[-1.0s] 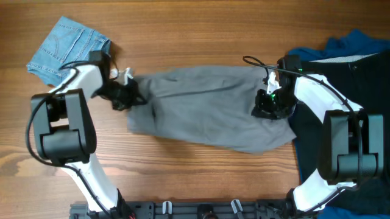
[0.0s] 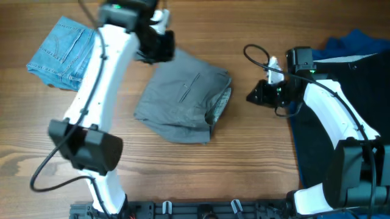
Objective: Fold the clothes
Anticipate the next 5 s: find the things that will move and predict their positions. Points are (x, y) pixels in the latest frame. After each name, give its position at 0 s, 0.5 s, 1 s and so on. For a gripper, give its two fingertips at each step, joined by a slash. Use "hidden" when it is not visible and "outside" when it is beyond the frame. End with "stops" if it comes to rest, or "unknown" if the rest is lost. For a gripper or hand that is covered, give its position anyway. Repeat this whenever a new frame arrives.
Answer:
grey shorts: (184, 97) (182, 98) (184, 97) (181, 88) (173, 72) (177, 87) (181, 102) (163, 93) (131, 67) (98, 40) (85, 44)
robot's left gripper: (168, 60)/(174, 59) (163, 122)/(163, 122) (180, 110)/(180, 110) (159, 99)/(160, 99) (133, 106)/(154, 98) (143, 82)/(161, 69) (150, 116)/(157, 113) (141, 112)/(159, 100) (179, 109)/(181, 108) (104, 27)/(104, 26) (44, 72)/(55, 51)
robot's right gripper: (247, 98)/(250, 99) (199, 134)/(200, 134) (215, 92)/(215, 92) (214, 76)/(217, 77) (216, 106)/(216, 106) (214, 78)/(225, 78) (209, 79)/(212, 79) (219, 107)/(219, 107) (219, 108)/(219, 108) (237, 91)/(237, 91) (237, 89)/(237, 89)

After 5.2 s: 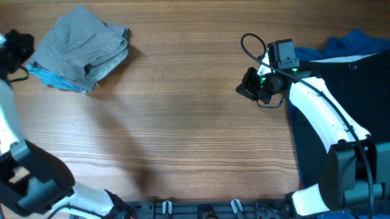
robot's left gripper: (33, 38)/(33, 37) (56, 47)/(63, 44) (44, 91)/(92, 93) (44, 92)/(91, 93) (43, 92)/(91, 93) (43, 92)/(91, 93) (52, 84)/(99, 87) (87, 115)/(124, 118) (104, 115)/(134, 118) stops
robot's right gripper: (237, 89)/(237, 89) (244, 85)/(244, 85) (259, 120)/(293, 105) (259, 107)/(295, 91) (261, 121)/(294, 109) stops

